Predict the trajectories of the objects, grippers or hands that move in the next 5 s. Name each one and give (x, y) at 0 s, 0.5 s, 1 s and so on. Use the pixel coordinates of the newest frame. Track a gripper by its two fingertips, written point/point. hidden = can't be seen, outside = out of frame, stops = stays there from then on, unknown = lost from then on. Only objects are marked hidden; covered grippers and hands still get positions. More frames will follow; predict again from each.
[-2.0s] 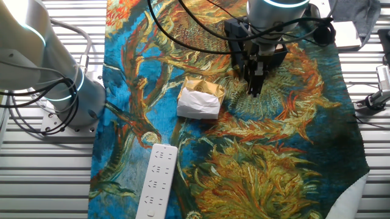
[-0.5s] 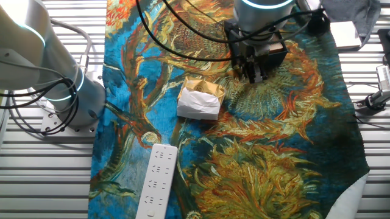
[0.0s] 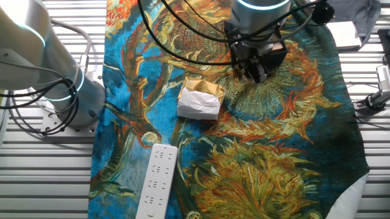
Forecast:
gripper: (248, 78)/(248, 78) (249, 82)/(249, 82) (257, 84)/(257, 84) (268, 84)/(268, 84) (275, 88)/(275, 88) (284, 98)/(284, 98) (285, 99)/(285, 99) (283, 93)/(283, 93) (282, 89)/(282, 89) (280, 82)/(280, 82) (279, 77)/(279, 77)

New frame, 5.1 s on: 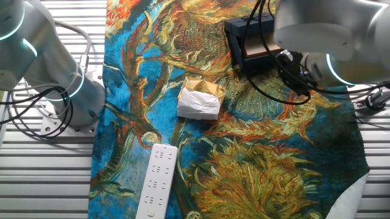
gripper: (279, 76)/(279, 76) (278, 71)/(278, 71) (277, 67)/(277, 67) (277, 63)/(277, 63) (278, 60)/(278, 60) (278, 54)/(278, 54) (276, 51)/(276, 51) stops

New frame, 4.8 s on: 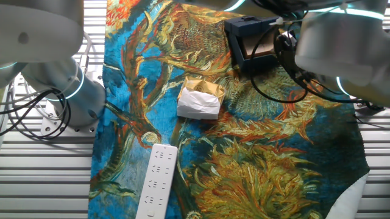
gripper: (274, 52)/(274, 52) (271, 45)/(273, 51) (270, 37)/(271, 44) (267, 26)/(268, 34) (269, 26)/(270, 34) (268, 25)/(269, 34) (268, 26)/(269, 34) (268, 24)/(269, 36) (267, 24)/(270, 37) stops

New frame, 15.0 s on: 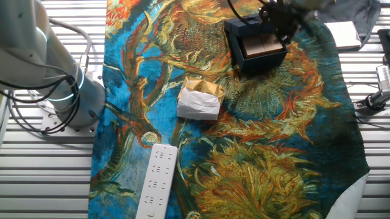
gripper: (264, 24)/(275, 40) (265, 23)/(274, 40) (265, 22)/(273, 39) (264, 22)/(274, 39) (264, 23)/(274, 40) (264, 22)/(273, 40) (264, 23)/(274, 39) (263, 23)/(274, 39) (257, 23)/(267, 39) (252, 23)/(262, 39) (250, 20)/(259, 36)

